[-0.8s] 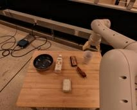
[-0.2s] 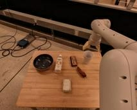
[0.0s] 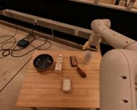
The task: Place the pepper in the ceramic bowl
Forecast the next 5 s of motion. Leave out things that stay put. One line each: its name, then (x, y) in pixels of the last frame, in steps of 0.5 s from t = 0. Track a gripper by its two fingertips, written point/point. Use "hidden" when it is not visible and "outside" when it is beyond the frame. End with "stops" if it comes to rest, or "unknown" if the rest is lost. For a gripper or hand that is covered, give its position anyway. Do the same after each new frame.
robot's right gripper: (84, 51)/(98, 52) (84, 51)/(98, 52) (84, 51)/(98, 52) (84, 51)/(98, 52) (84, 54)/(97, 53) (84, 69)/(97, 66) (80, 75)/(93, 70) (77, 75)/(89, 71) (78, 75)/(87, 72) (82, 73)/(85, 72) (80, 72)/(83, 71)

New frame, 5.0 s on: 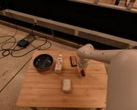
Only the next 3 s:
dark red pepper: (82, 71) (75, 70) (65, 66) (55, 63) (51, 62) (48, 62) (46, 62)
robot's right gripper: (80, 72)/(83, 71) (73, 70)/(76, 68) (61, 70)/(64, 67) (52, 66)/(55, 63) (47, 62)/(50, 59) (42, 64)/(49, 57) (42, 66)/(51, 57)

